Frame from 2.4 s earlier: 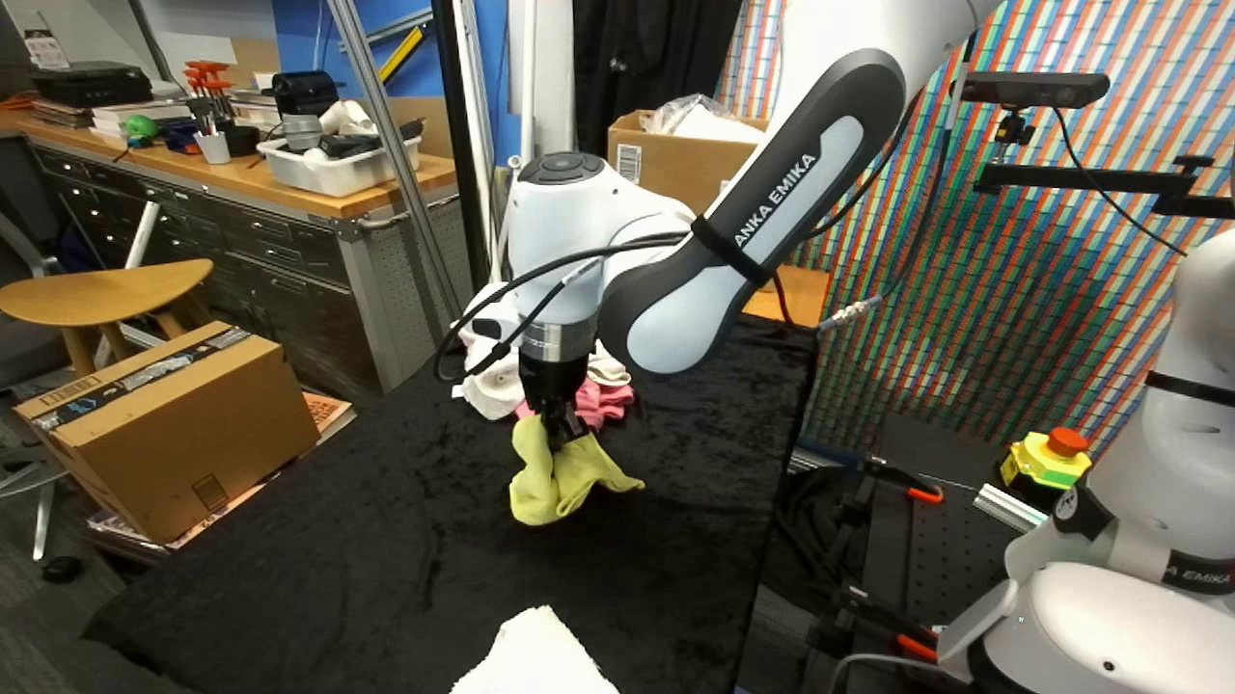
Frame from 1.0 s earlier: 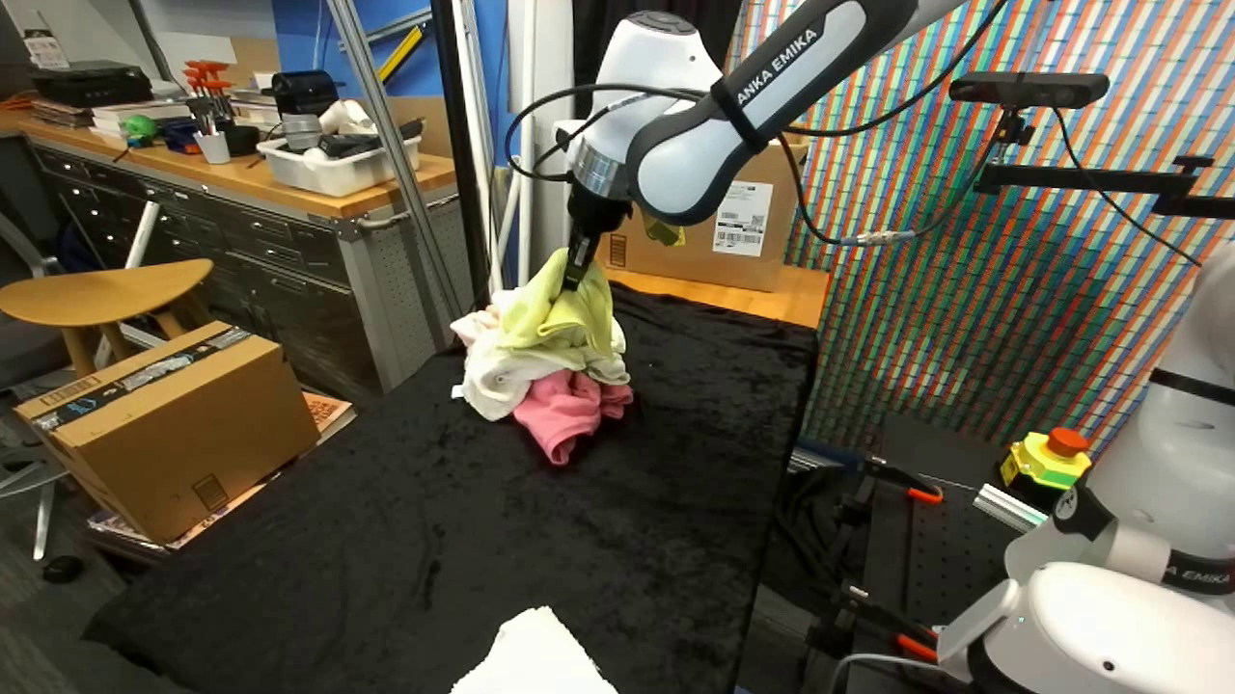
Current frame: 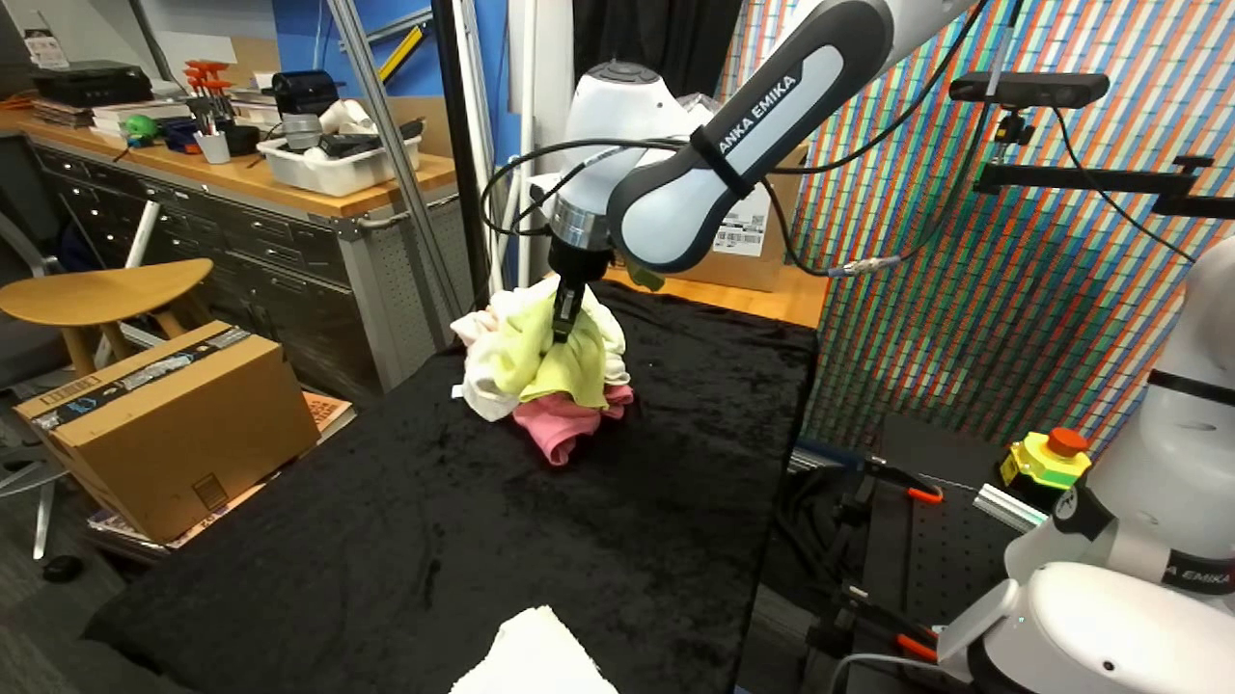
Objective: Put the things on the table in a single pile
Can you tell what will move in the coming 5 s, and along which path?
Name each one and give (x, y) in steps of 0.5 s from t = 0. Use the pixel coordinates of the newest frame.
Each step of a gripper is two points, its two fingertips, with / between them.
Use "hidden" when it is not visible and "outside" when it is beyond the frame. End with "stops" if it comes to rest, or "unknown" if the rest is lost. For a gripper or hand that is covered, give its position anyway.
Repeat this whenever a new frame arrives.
gripper: (559, 332)/(558, 339) (573, 324)/(567, 347) (577, 293)/(566, 331) (575, 248)/(562, 285) (564, 241)/(552, 280) (531, 299)/(527, 348) (546, 412)/(558, 473) (578, 503)/(599, 575) (583, 527)/(584, 603) (591, 571)/(580, 653) (596, 596)/(576, 686)

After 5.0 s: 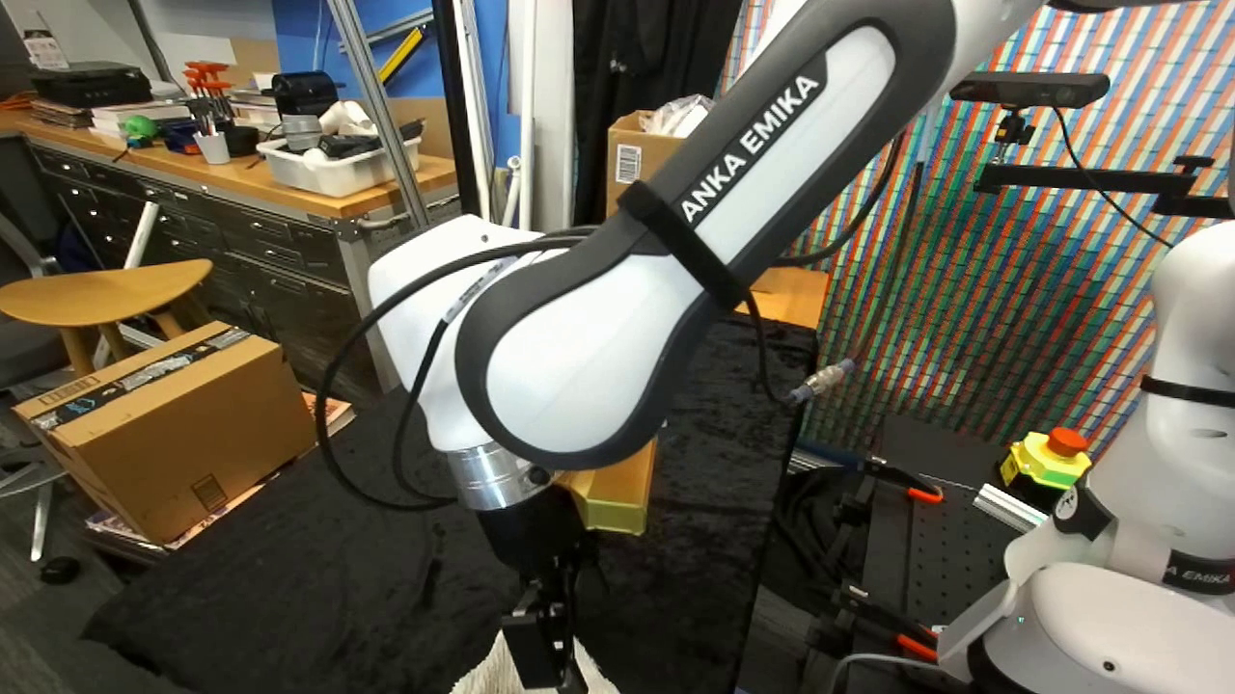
frayed white towel: (535, 669) (535, 669) (535, 669) (535, 669) (532, 681) (525, 685) (516, 683) (509, 657) (513, 578) (553, 429) (548, 383)
gripper: (596, 596)/(576, 686) (578, 614)/outside (583, 655)/outside (597, 692)/outside outside outside (562, 689)/outside (531, 612)/(529, 623) (530, 493)/(528, 500) (558, 334)/(557, 337) (568, 253)/(567, 256)

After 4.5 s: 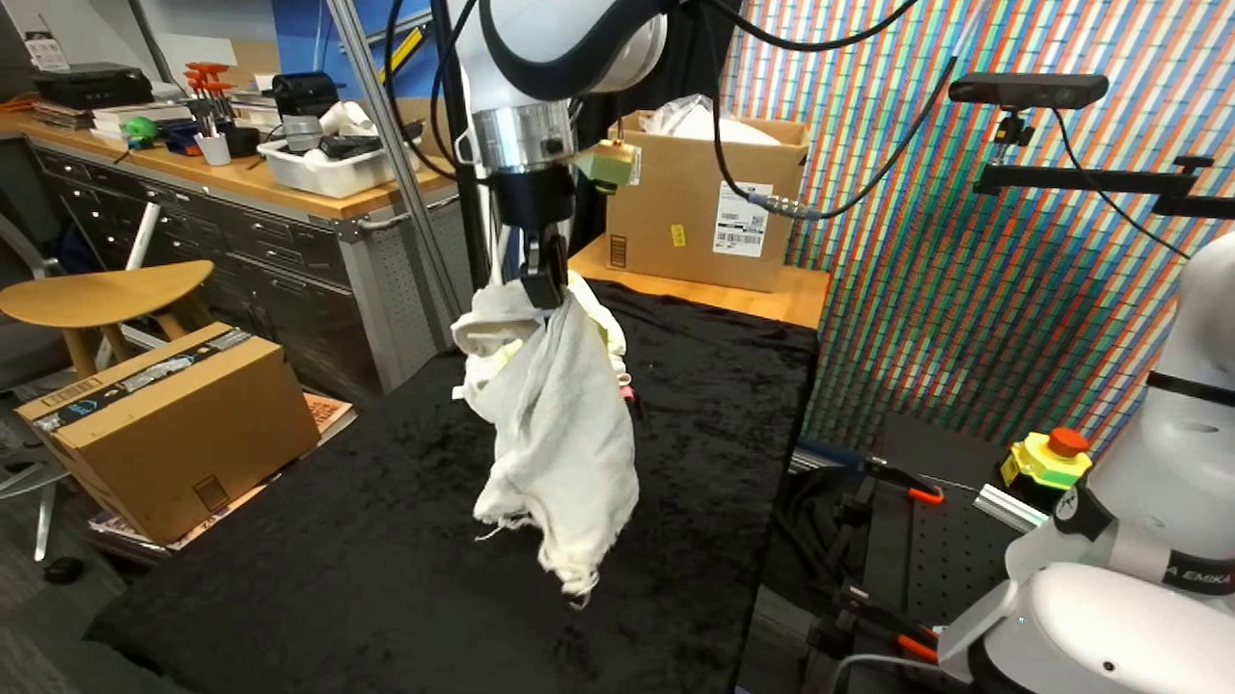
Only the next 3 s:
frayed white towel: (556, 418) (548, 381) (540, 343) (540, 339) (543, 358) (544, 368) (544, 368)
gripper: (560, 326)/(559, 329) (567, 251)/(565, 253) (530, 233)/(528, 236) (531, 227)/(527, 232) (557, 206)/(540, 226) (609, 185)/(589, 210) (683, 185)/(668, 208)

